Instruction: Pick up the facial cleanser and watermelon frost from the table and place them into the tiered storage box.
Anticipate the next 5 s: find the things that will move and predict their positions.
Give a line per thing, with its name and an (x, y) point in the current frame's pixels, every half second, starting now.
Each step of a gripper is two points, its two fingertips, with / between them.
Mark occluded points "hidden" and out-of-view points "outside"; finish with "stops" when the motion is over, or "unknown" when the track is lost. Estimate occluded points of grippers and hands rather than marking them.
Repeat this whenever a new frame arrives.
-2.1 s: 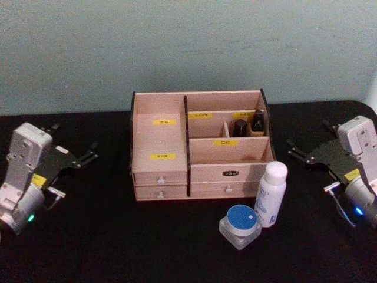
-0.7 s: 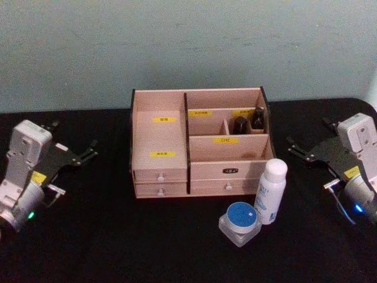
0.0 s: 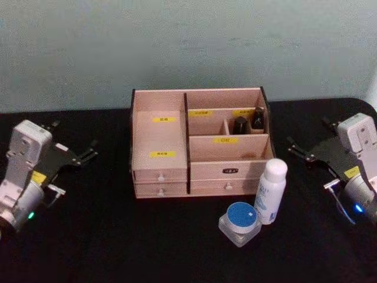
right gripper: (289, 138)/(324, 119) (289, 138)/(324, 119) (293, 145)/(328, 126) (290, 179)/(318, 153) (283, 206)/(306, 175) (264, 206)/(287, 175) (256, 204)/(278, 173) (256, 200)/(277, 169) (255, 196)/(275, 168) (256, 194)/(273, 169) (256, 191)/(272, 170)

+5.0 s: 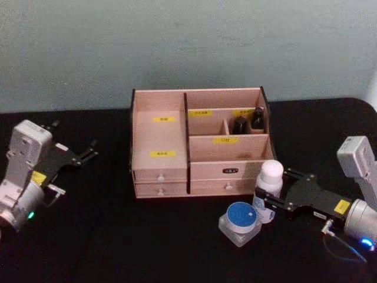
white cleanser bottle: (268, 191) (269, 189) (272, 180) (267, 160) (247, 138) (227, 117) (215, 103) (215, 101) (216, 108) (215, 115) (214, 118)
right gripper: (256, 191)/(272, 170) (257, 189)/(273, 169) (262, 178)/(278, 158) (258, 157)/(276, 138) (237, 135)/(254, 118) (215, 113)/(231, 98) (202, 99)/(218, 86) (204, 97)/(219, 85) (205, 103)/(220, 91) (204, 111)/(219, 98) (202, 113)/(220, 100)

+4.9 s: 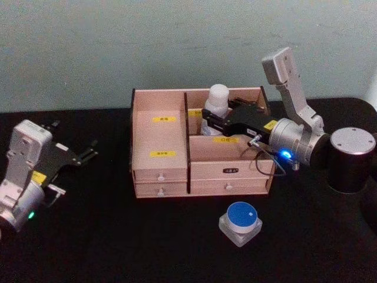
right gripper: (203, 113)/(219, 100) (200, 117)/(224, 100) (199, 118)/(226, 99) (209, 127)/(234, 105) (223, 140)/(245, 113) (243, 208)/(256, 172) (245, 230)/(258, 192) (237, 229)/(252, 193) (232, 230)/(246, 195) (232, 229)/(245, 195) (233, 226)/(243, 198)

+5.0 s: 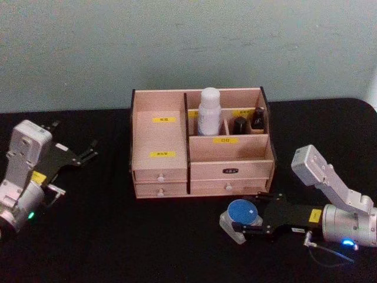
clear jar with blue lid: (241, 222) (241, 220) (236, 212) (216, 191) (187, 163) (158, 134) (155, 129) (159, 130) stops
right gripper: (233, 226)/(243, 198) (233, 225)/(244, 197) (228, 217)/(236, 187) (209, 195)/(214, 164) (178, 165)/(188, 138) (147, 135)/(162, 112) (143, 129)/(159, 108) (146, 130)/(162, 110) (146, 134)/(166, 110) (145, 135)/(167, 110) (145, 127)/(167, 101)

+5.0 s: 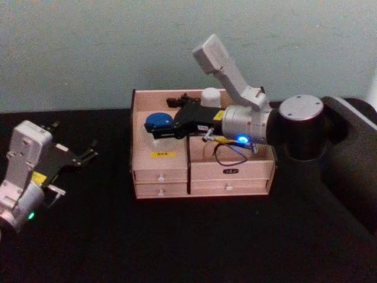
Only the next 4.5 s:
right gripper: (145, 127)/(167, 101) (189, 145)/(215, 123) (233, 163)/(263, 144) (277, 182)/(312, 166) (276, 190)/(308, 173) stops

